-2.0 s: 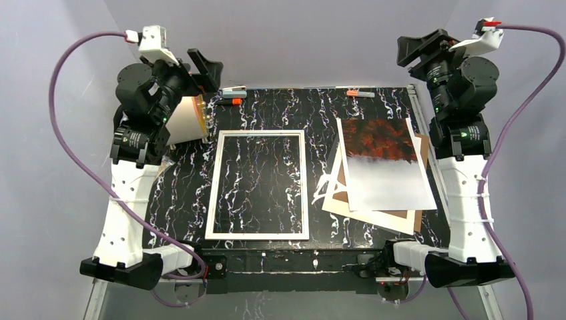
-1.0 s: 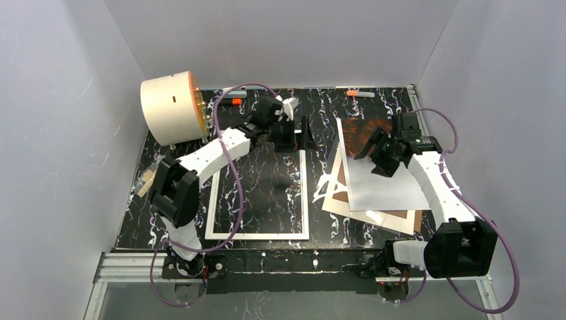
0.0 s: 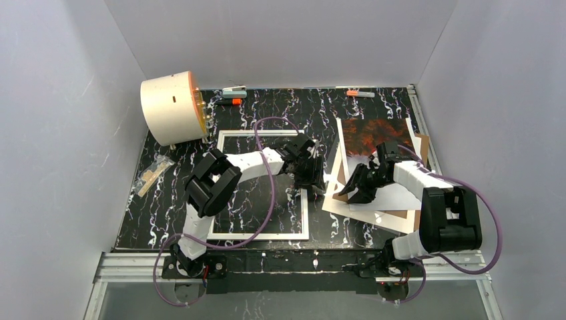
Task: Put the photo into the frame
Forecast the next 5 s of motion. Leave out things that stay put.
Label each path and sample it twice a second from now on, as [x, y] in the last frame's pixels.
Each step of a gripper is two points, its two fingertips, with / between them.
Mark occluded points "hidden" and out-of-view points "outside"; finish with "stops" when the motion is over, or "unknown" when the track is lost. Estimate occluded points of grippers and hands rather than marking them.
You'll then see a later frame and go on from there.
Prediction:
robot's left gripper: [312, 189]/[324, 189] [303, 195]/[319, 194] [304, 203]/[322, 201] [309, 203]/[327, 200] [313, 203]/[330, 200] [314, 204]/[329, 200] [307, 202]/[324, 199] [312, 199]/[327, 196] [316, 203]/[329, 198] stops
robot's right gripper: [340, 194]/[348, 201] [345, 198]/[356, 205] [351, 195]/[369, 206] [351, 208]/[370, 222] [348, 211]/[366, 224] [345, 213]/[362, 227] [337, 199]/[353, 208] [333, 196]/[348, 202] [325, 196]/[339, 203] [315, 193]/[327, 202] [314, 191]/[325, 200]

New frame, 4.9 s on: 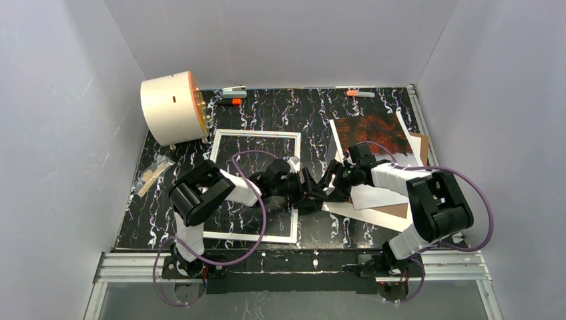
red foliage photo: [382, 158] [382, 158] [383, 158] [386, 158] [386, 158] [386, 158] [386, 158] [387, 158] [391, 159] stops
robot's left gripper: [316, 204]/[327, 196] [310, 201]/[319, 194] [312, 197]/[326, 192] [313, 197]/[328, 192] [318, 200]/[334, 195] [321, 201]/[334, 193] [323, 200]/[335, 189] [321, 200]/[334, 191] [321, 193]/[334, 187] [318, 187]/[332, 182] [315, 193]/[332, 190]
robot's right gripper: [314, 191]/[325, 200] [327, 188]/[340, 195] [341, 198]/[358, 205] [347, 200]/[370, 209] stops

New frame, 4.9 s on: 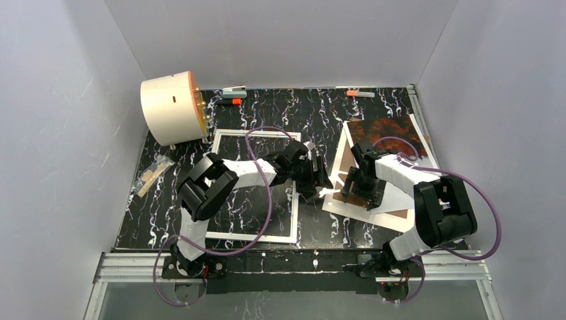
clear plastic sheet: [364, 181] [364, 181] [364, 181] [364, 181] [364, 181] [356, 171] [325, 154] [296, 140] [276, 132] stops
red foliage photo: [395, 161] [394, 161] [394, 161] [394, 161] [394, 161] [386, 157] [374, 150] [370, 149] stops
cream mat border: [374, 178] [374, 178] [374, 178] [374, 178] [374, 178] [367, 174] [362, 171] stops
brown backing board: [381, 178] [381, 178] [381, 178] [381, 178] [381, 178] [374, 174] [369, 172] stops
robot's left gripper: [316, 192]/[332, 188] [319, 198]/[335, 194] [324, 203]/[335, 194] [323, 198]/[335, 189] [326, 194]/[327, 193] [318, 179]/[319, 178] [288, 149]/[289, 149] [265, 127]/[266, 127] [253, 103]/[255, 103] [255, 87]/[256, 87] [249, 78]/[250, 77]
robot's right gripper: [346, 204]/[367, 211] [346, 204]/[367, 211] [346, 204]/[366, 211] [346, 204]/[366, 211] [346, 203]/[364, 211] [334, 192]/[351, 201] [334, 187]/[351, 197] [329, 179]/[347, 191] [318, 142]/[329, 157] [310, 145]/[311, 163] [305, 147]/[301, 169]

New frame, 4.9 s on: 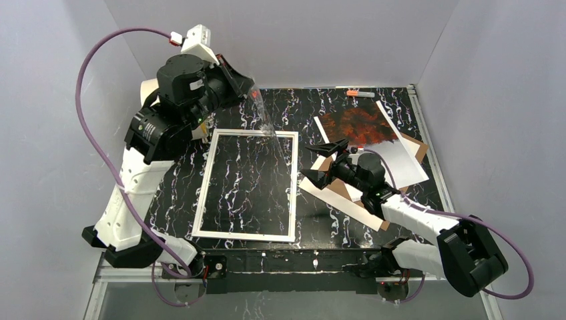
clear plastic sheet: [274, 131] [272, 121] [265, 118] [261, 119] [257, 127] [267, 139] [279, 138] [274, 148] [277, 158] stops
robot's left gripper: [250, 79]/[252, 79] [247, 68]/[248, 68] [240, 71]/[241, 71] [233, 80]/[234, 80] [216, 99]/[217, 99] [186, 128]/[205, 116] [183, 155]/[213, 143] [200, 167]/[229, 160] [198, 188]/[224, 180] [197, 188]/[220, 177] [207, 190]/[221, 183]
robot's right gripper: [306, 146]/[301, 169] [301, 146]/[295, 169] [298, 131]/[290, 150] [298, 127]/[292, 136] [297, 128]/[296, 130] [300, 129]/[300, 129] [316, 114]/[316, 114] [309, 115]/[309, 115] [317, 135]/[317, 135] stops

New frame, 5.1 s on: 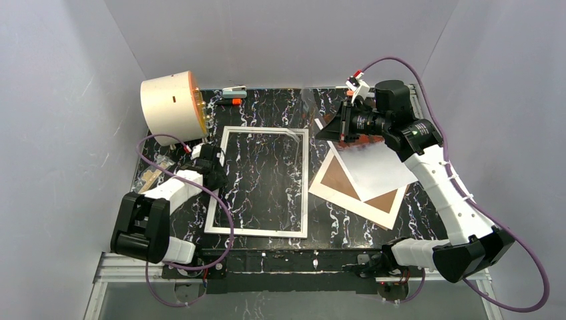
clear plastic sheet: [277, 163] [276, 163] [268, 157] [265, 179] [269, 183] [268, 183] [268, 179] [268, 174] stops
robot's left gripper: [212, 188]/[223, 183] [220, 189]/[230, 182] [195, 172]/[210, 160] [185, 175]/[201, 162] [195, 184]/[215, 172] [201, 189]/[220, 179] [208, 197]/[219, 191] [210, 201]/[218, 197] [214, 201]/[227, 193] [207, 185]/[218, 177] [206, 187]/[217, 179]
robot's right gripper: [316, 135]/[316, 135] [304, 138]/[304, 138] [271, 124]/[271, 124] [285, 167]/[285, 167] [296, 173]/[301, 177] [300, 176]/[300, 176] [306, 180]/[306, 180] [306, 172]/[306, 172] [306, 169]/[306, 169] [300, 160]/[300, 160] [301, 170]/[304, 173]

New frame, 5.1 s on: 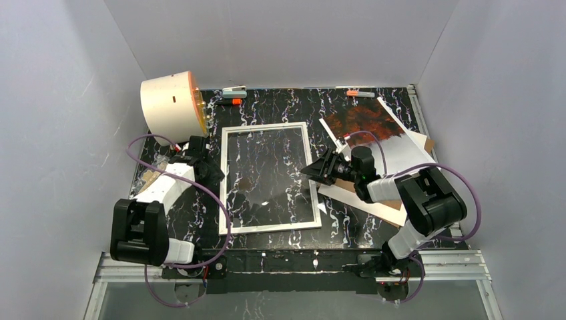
robot's right gripper: [301, 170]/[306, 175] [298, 168]/[302, 171] [298, 167]/[298, 167] [298, 161]/[298, 161] [295, 159]/[295, 159] [295, 158]/[295, 158] [293, 158]/[293, 158] [291, 157]/[291, 157] [290, 159]/[290, 159] [289, 164]/[290, 165] [290, 166]/[291, 167]

